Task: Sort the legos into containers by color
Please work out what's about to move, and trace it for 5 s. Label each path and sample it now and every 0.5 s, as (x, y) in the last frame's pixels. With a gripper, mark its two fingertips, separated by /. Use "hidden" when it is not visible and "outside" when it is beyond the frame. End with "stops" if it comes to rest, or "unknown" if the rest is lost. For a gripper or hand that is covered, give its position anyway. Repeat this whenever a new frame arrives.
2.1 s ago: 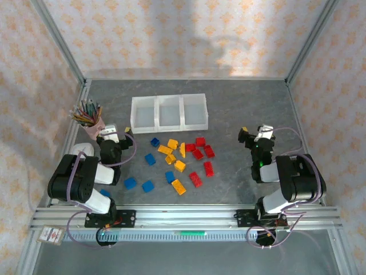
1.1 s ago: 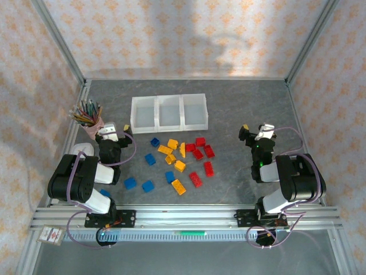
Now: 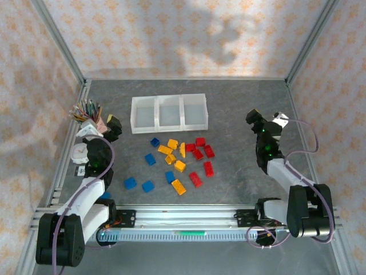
robot's left gripper: (92, 126)/(110, 116) (105, 131)/(121, 121) (135, 143)/(153, 137) (144, 144)/(161, 141) (147, 140)/(161, 138) (148, 141)/(158, 139) (148, 142)/(154, 141) (142, 131)/(148, 129) (139, 110)/(144, 108) (136, 109)/(147, 105) (139, 133)/(153, 129)
robot's right gripper: (256, 111)/(270, 123) (238, 118)/(252, 129) (200, 139)/(217, 141) (183, 148)/(199, 146) (182, 147)/(199, 145) (182, 147)/(199, 145) (182, 146)/(199, 142) (177, 139)/(194, 135) (173, 134)/(190, 131) (174, 133)/(191, 130) (179, 145)/(195, 141)

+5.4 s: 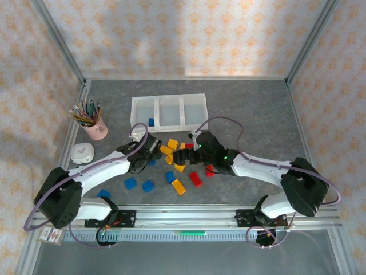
blue lego brick: (150, 159) hidden hidden hidden hidden hidden (148, 115) stops
robot's left gripper: (139, 155)/(155, 150) (143, 161)/(156, 157) (146, 159)/(152, 157) (147, 142)/(152, 141) (141, 116)/(146, 114) (137, 112)/(147, 109) (133, 133)/(146, 130) (123, 168)/(140, 161) (119, 183)/(135, 175) (126, 181)/(137, 175) (129, 177)/(137, 173)
robot's right gripper: (175, 155)/(191, 151) (175, 154)/(191, 150) (175, 154)/(191, 150) (173, 145)/(190, 141) (176, 134)/(193, 132) (177, 133)/(194, 130) (175, 139)/(192, 136) (168, 161)/(184, 154) stops

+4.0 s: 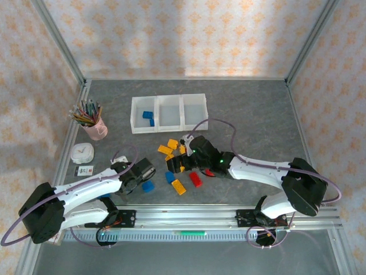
robot's left gripper: (119, 183)/(135, 175) (126, 181)/(137, 175) (129, 176)/(137, 172) (132, 140)/(140, 136) (133, 115)/(140, 111) (138, 107)/(148, 103) (134, 111)/(146, 106) (135, 155)/(151, 151) (139, 181)/(156, 176) (143, 186)/(156, 182) (144, 183)/(153, 180)
robot's right gripper: (169, 163)/(184, 156) (168, 163)/(184, 156) (169, 161)/(185, 154) (174, 143)/(191, 139) (174, 138)/(192, 135) (174, 136)/(192, 133) (174, 138)/(192, 135) (171, 162)/(187, 155) (172, 172)/(187, 163) (172, 171)/(188, 162) (173, 166)/(189, 159)

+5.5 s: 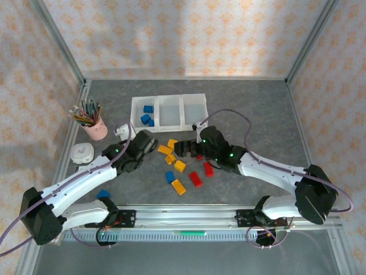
robot's left gripper: (134, 145)/(142, 141) (133, 116)/(141, 112) (137, 106)/(147, 102) (133, 106)/(145, 101) (143, 140)/(158, 136) (158, 169)/(175, 165) (160, 177)/(175, 174) (161, 176)/(169, 174) (163, 167)/(170, 165) (148, 124)/(154, 122) (140, 110)/(146, 107)
robot's right gripper: (176, 145)/(194, 141) (178, 135)/(196, 134) (177, 132)/(195, 131) (177, 131)/(195, 129) (185, 147)/(202, 144) (191, 160)/(208, 158) (192, 159)/(209, 157) (191, 159)/(208, 156) (190, 155)/(206, 153) (182, 146)/(199, 144) (178, 138)/(195, 136)

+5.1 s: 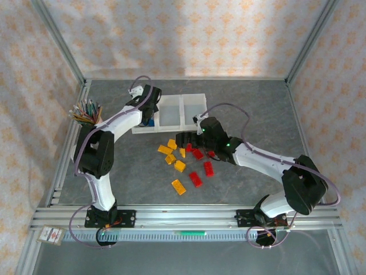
blue lego brick: hidden hidden hidden (104, 195) (104, 195) (104, 195) (104, 195) (104, 195) (103, 195) (102, 195) (108, 179)
robot's left gripper: (140, 109)/(146, 106) (134, 116)/(146, 110) (118, 139)/(134, 130) (106, 171)/(123, 157) (101, 183)/(114, 165) (85, 168)/(97, 148) (77, 140)/(95, 122) (81, 136)/(101, 120) (81, 136)/(101, 121) (81, 136)/(101, 121) (81, 133)/(100, 117)
robot's right gripper: (178, 137)/(195, 135) (177, 137)/(194, 134) (162, 154)/(177, 147) (155, 162)/(169, 155) (156, 169)/(169, 162) (139, 178)/(149, 167) (120, 187)/(125, 172) (106, 199)/(107, 183) (102, 203)/(100, 189) (98, 201)/(97, 192) (106, 191)/(106, 184)

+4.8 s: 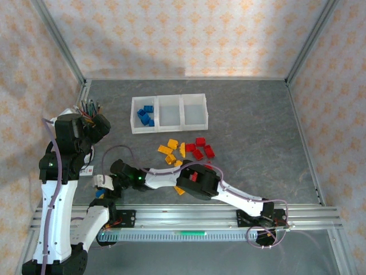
blue lego brick: (101, 194) (120, 157) (139, 119) stops
robot's left gripper: (81, 136)/(101, 121) (85, 127)/(104, 113) (105, 129)/(121, 116) (107, 128)/(122, 115) (124, 139)/(139, 128) (139, 152)/(155, 142) (145, 152)/(160, 143) (142, 152)/(157, 142) (140, 152)/(156, 141) (140, 149)/(155, 139) (132, 140)/(148, 128)
robot's right gripper: (98, 200)/(97, 192) (118, 147)/(120, 140) (138, 107)/(143, 102) (141, 104)/(151, 97) (163, 111)/(179, 104) (184, 137)/(201, 134) (180, 149)/(194, 146) (180, 153)/(188, 152) (179, 150)/(183, 150) (180, 144)/(182, 144) (173, 118)/(175, 118)

